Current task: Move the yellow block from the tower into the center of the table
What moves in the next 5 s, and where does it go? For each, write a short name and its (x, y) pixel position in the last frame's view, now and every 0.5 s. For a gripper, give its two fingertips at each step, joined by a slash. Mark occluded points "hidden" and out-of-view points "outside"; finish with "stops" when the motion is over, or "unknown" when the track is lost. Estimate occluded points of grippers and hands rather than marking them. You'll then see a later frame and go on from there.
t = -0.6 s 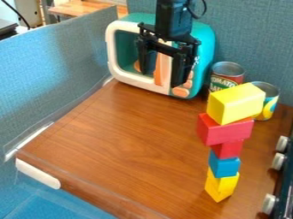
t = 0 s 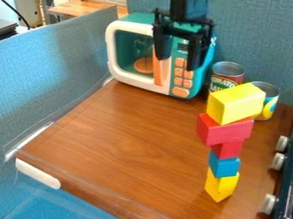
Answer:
long yellow block: (236, 103) (236, 103) (236, 103) (236, 103) (236, 103) (236, 103) (236, 103) (235, 97) (215, 55) (186, 61) (160, 102)
black robot gripper: (162, 59)/(193, 69) (180, 46)/(212, 59) (197, 33)/(231, 49) (211, 46)/(243, 64) (221, 77)/(251, 96) (223, 93)/(251, 114) (223, 102)/(247, 123) (226, 98)/(245, 115) (208, 58)/(230, 71) (178, 65)/(199, 75) (153, 105)/(171, 114)

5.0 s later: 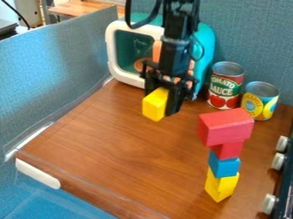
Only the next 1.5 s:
long yellow block: (160, 102) (162, 113) (165, 124) (167, 135)
black robot gripper: (153, 105)/(171, 114) (155, 108)/(177, 118) (158, 111)/(182, 121) (161, 113)/(188, 125)

